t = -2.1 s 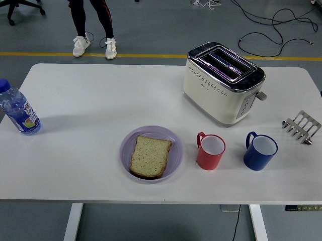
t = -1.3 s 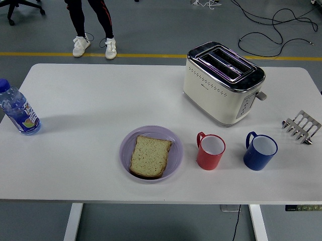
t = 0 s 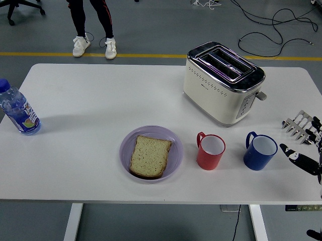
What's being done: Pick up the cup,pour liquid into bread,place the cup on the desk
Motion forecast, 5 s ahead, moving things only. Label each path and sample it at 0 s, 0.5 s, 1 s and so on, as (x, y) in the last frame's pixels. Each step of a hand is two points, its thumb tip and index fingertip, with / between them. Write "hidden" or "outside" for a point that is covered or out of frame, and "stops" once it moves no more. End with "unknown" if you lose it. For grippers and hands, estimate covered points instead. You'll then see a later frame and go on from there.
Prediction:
blue mug: (261, 152) (261, 152) (261, 152) (261, 151) (260, 151) (261, 149) (262, 149) (263, 148) (266, 147) (269, 147) (271, 135)
right robot hand: (281, 145)/(314, 117) (267, 153)/(298, 126) (261, 159)/(290, 135) (255, 160)/(283, 137) (252, 157)/(281, 137) (248, 153)/(277, 135) (247, 149)/(276, 133) (248, 146)/(275, 132) (253, 145)/(278, 134) (258, 143)/(281, 137) (258, 133)/(284, 126)

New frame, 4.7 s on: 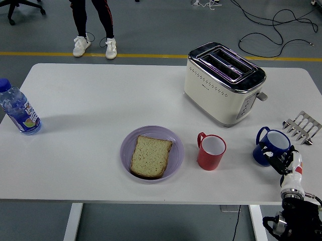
blue mug: (271, 147) (271, 127) (245, 105) (217, 91) (189, 104) (179, 104) (171, 102) (168, 100) (180, 89) (222, 75) (261, 79)
right robot hand: (260, 143)/(283, 138) (257, 127)/(284, 118) (231, 111)/(253, 91) (204, 104)/(219, 73) (181, 121)/(183, 89) (176, 121)/(170, 91) (171, 117)/(161, 90) (167, 116)/(159, 88) (171, 106)/(176, 72) (211, 80)/(231, 56) (248, 81)/(275, 63)

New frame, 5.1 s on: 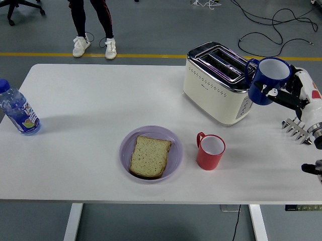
blue mug: (269, 81) (271, 110) (271, 134) (274, 140) (275, 146) (275, 151) stops
right robot hand: (256, 83)/(283, 65) (258, 113)/(285, 98) (259, 138)/(284, 124) (261, 143)/(287, 129) (262, 147)/(289, 135) (261, 152)/(288, 140) (260, 154)/(285, 135) (261, 153)/(288, 127) (260, 144)/(292, 112) (278, 120)/(301, 88) (314, 111)/(313, 78)

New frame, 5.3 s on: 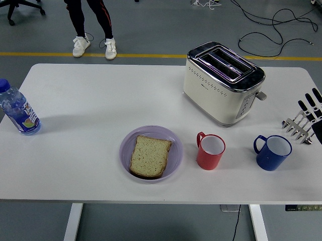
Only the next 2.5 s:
right robot hand: (321, 123)/(313, 89) (321, 130)/(321, 94) (321, 135)/(321, 97) stops

